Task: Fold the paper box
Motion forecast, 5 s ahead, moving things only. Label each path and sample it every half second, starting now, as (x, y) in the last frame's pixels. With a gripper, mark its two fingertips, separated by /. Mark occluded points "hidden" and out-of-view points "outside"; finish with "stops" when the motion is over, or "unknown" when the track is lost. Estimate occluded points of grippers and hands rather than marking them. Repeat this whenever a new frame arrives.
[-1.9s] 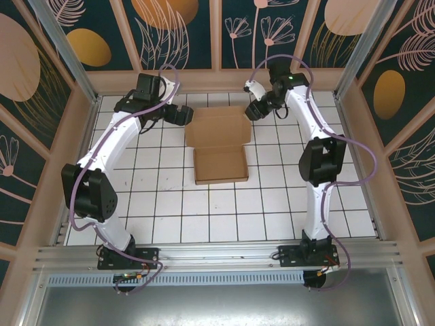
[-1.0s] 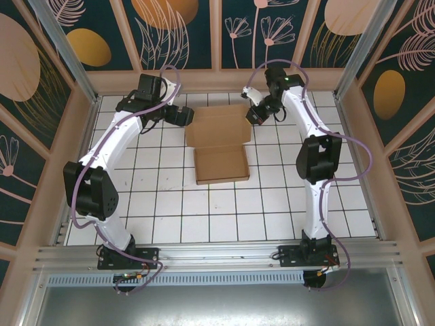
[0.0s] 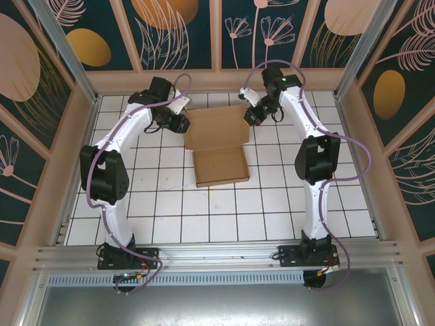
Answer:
brown cardboard box: (218, 145) (219, 138) (217, 131) (213, 125) (219, 125) (220, 128) (220, 134) (218, 138) (216, 141) stops
robot's left gripper: (181, 126)/(186, 128) (186, 127)/(186, 127) (188, 112)/(188, 112) (191, 109)/(191, 109) (195, 108)/(195, 108) (195, 112)/(195, 112) (195, 118)/(195, 118) (196, 122)/(196, 122) (196, 126)/(196, 126) (193, 130)/(193, 130) (192, 130)/(192, 130)
robot's right gripper: (246, 122)/(246, 122) (246, 119)/(246, 119) (244, 111)/(244, 111) (244, 112)/(244, 112) (246, 111)/(246, 111) (245, 117)/(245, 117) (246, 125)/(246, 125) (246, 128)/(246, 128) (245, 131)/(245, 131) (241, 135)/(243, 135) (233, 127)/(253, 129)

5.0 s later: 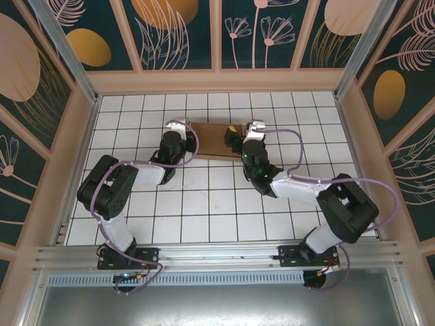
robot's left gripper: (192, 130)/(192, 130) (192, 130)/(192, 130) (192, 131)/(192, 131) (192, 131)/(192, 131) (192, 133)/(192, 133) (189, 141)/(193, 142) (181, 149)/(190, 150) (182, 110)/(205, 113) (185, 124)/(205, 125) (187, 143)/(201, 144) (189, 145)/(200, 145)
robot's right gripper: (233, 127)/(252, 129) (251, 111)/(268, 116) (249, 109)/(261, 118) (242, 125)/(248, 131) (241, 130)/(246, 134) (241, 133)/(245, 137) (240, 132)/(246, 138) (239, 128)/(255, 139) (246, 127)/(261, 137) (240, 134)/(252, 142) (235, 143)/(243, 148)

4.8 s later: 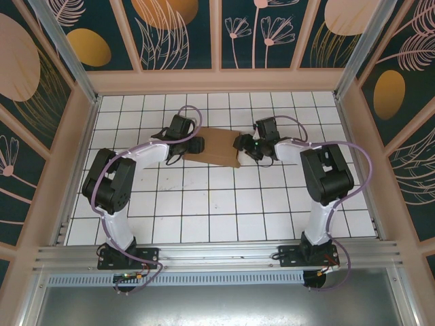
brown cardboard box: (213, 147) (215, 144) (217, 142) (216, 143) (215, 143) (215, 143) (214, 143) (212, 143) (209, 144) (206, 142) (206, 141)
robot's left gripper: (189, 144)/(200, 144) (186, 144)/(203, 146) (186, 140)/(197, 140) (189, 143)/(196, 143) (187, 147)/(198, 144) (189, 144)/(195, 142) (187, 144)/(190, 142) (186, 145)/(188, 143) (183, 145)/(184, 144) (179, 146)/(180, 145) (179, 146)/(180, 145)
robot's right gripper: (235, 145)/(245, 151) (236, 140)/(243, 144) (238, 138)/(246, 142) (238, 140)/(248, 145) (239, 137)/(248, 142) (239, 137)/(248, 142) (239, 138)/(248, 144) (238, 138)/(248, 143) (234, 137)/(243, 143) (230, 136)/(240, 144) (236, 132)/(245, 141)

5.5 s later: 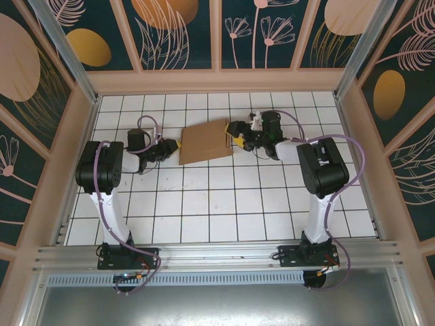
brown cardboard box: (206, 141) (206, 141) (207, 139) (219, 130) (221, 130) (224, 129) (226, 128) (226, 128) (228, 128) (231, 131) (227, 137)
robot's left gripper: (179, 147)/(180, 145) (179, 147)/(180, 146) (174, 147)/(179, 142) (177, 127)/(193, 132) (188, 131)/(207, 149) (196, 133)/(206, 146) (197, 131)/(204, 140) (199, 133)/(203, 139) (200, 135)/(204, 141) (206, 136)/(210, 144) (203, 137)/(207, 145)
robot's right gripper: (225, 130)/(233, 139) (221, 132)/(225, 137) (224, 131)/(228, 136) (237, 124)/(239, 129) (251, 118)/(253, 124) (251, 120)/(252, 126) (248, 123)/(248, 129) (248, 123)/(248, 129) (249, 120)/(249, 130) (267, 117)/(271, 125) (273, 124)/(287, 124)

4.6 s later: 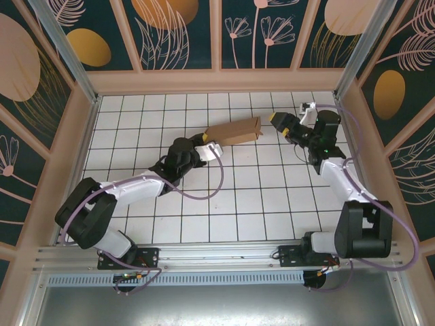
brown cardboard box: (232, 132) (226, 139) (223, 153) (223, 160) (224, 160) (224, 159) stops
robot's left gripper: (206, 137)/(210, 145) (200, 138)/(204, 146) (197, 157)/(200, 166) (199, 160)/(201, 168) (199, 159)/(202, 167) (202, 150)/(209, 164) (203, 155)/(208, 164) (205, 154)/(210, 162) (207, 153)/(211, 161) (207, 152)/(212, 161) (205, 147)/(216, 163)
robot's right gripper: (270, 117)/(276, 124) (273, 127)/(287, 125) (258, 133)/(272, 126) (249, 146)/(253, 143) (251, 145)/(251, 145) (250, 145)/(251, 145) (250, 144)/(250, 144) stops

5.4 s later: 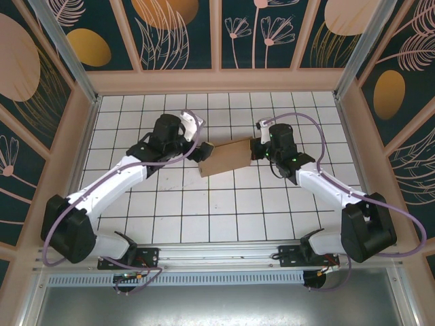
robot's left gripper: (190, 130)/(210, 145) (190, 143)/(197, 147) (196, 149)/(197, 149) (196, 148)/(197, 149) (196, 149)/(199, 150) (194, 150)/(197, 152) (195, 151)/(195, 151) (200, 145)/(200, 145) (201, 144)/(201, 144) (202, 139)/(202, 139) (203, 137)/(203, 137)

